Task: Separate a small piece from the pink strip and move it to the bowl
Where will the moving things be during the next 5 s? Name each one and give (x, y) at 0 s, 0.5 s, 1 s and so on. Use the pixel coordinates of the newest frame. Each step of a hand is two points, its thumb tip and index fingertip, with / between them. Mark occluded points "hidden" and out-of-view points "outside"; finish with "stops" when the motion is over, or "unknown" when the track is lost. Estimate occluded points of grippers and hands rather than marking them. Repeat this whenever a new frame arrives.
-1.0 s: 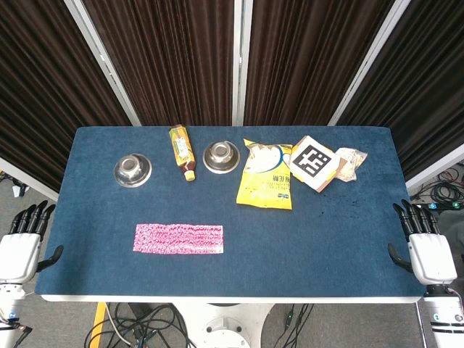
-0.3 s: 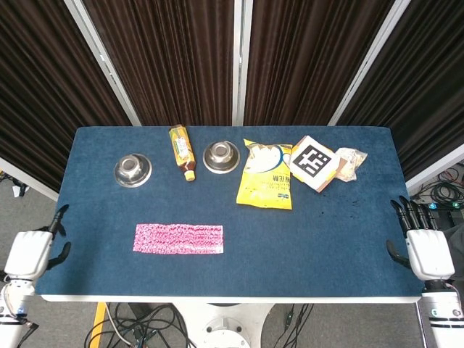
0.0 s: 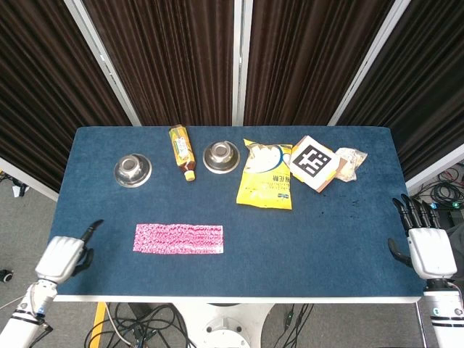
pink patterned card: (143, 238) (143, 238) (143, 238) (141, 236) (131, 224) (117, 211) (115, 208) stops
pink patterned card: (146, 238) (146, 238) (146, 238) (146, 238) (146, 238) (146, 238) (146, 238) (146, 238) (147, 233) (143, 218) (139, 205)
left robot hand: (92, 249)/(103, 220) (118, 264)/(133, 241) (122, 264)/(138, 241) (123, 261)/(137, 239) (115, 249)/(126, 228) (103, 236)/(113, 214) (111, 240)/(121, 217) (129, 256)/(141, 236) (134, 255)/(146, 237) (132, 242)/(144, 223) (129, 227)/(140, 208)
right robot hand: (389, 239)/(393, 198) (393, 237)/(397, 197) (394, 235)/(398, 195) (395, 236)/(399, 196) (395, 235)/(399, 196) (394, 235)/(398, 195) (393, 234)/(397, 194) (395, 234)/(400, 194) stops

